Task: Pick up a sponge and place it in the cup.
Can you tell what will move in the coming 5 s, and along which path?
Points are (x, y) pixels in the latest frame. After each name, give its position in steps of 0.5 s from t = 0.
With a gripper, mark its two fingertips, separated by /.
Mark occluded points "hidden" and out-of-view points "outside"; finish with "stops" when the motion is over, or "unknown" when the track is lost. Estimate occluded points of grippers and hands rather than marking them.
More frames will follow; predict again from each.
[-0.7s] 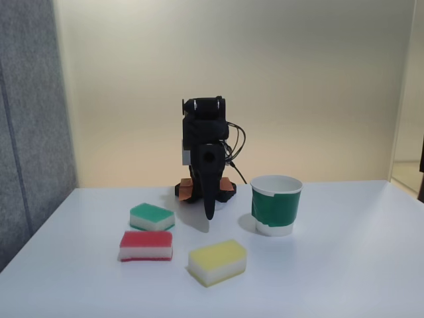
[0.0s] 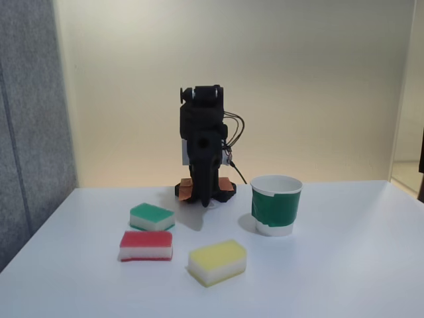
red and white sponge: (146, 246) (146, 246) (146, 246) (146, 246) (146, 246) (146, 246) (146, 246) (148, 243) (150, 239) (226, 180) (283, 148)
black robot gripper: (205, 206)/(205, 203) (189, 205)/(190, 202) (173, 203)/(176, 200) (160, 216)/(163, 211) (158, 228)/(160, 222) (154, 236)/(156, 226) (154, 254)/(157, 237) (155, 255)/(157, 239) (154, 246)/(156, 237) (232, 183)/(228, 179) (290, 149)/(281, 147)

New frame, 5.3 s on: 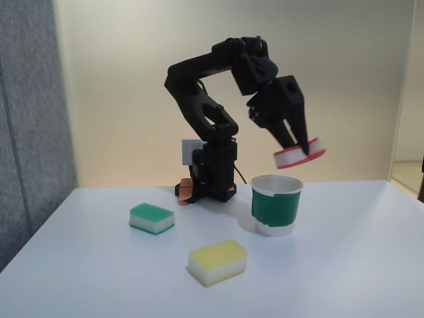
red and white sponge: (299, 154) (280, 163) (270, 188) (273, 192) stops
black robot gripper: (307, 154)/(296, 153) (288, 165)/(277, 164) (294, 162)/(262, 171) (278, 139)/(264, 149) (237, 141)/(232, 146) (200, 153)/(200, 152) (202, 178)/(202, 176) (204, 203)/(204, 201) (207, 219)/(207, 216) stops

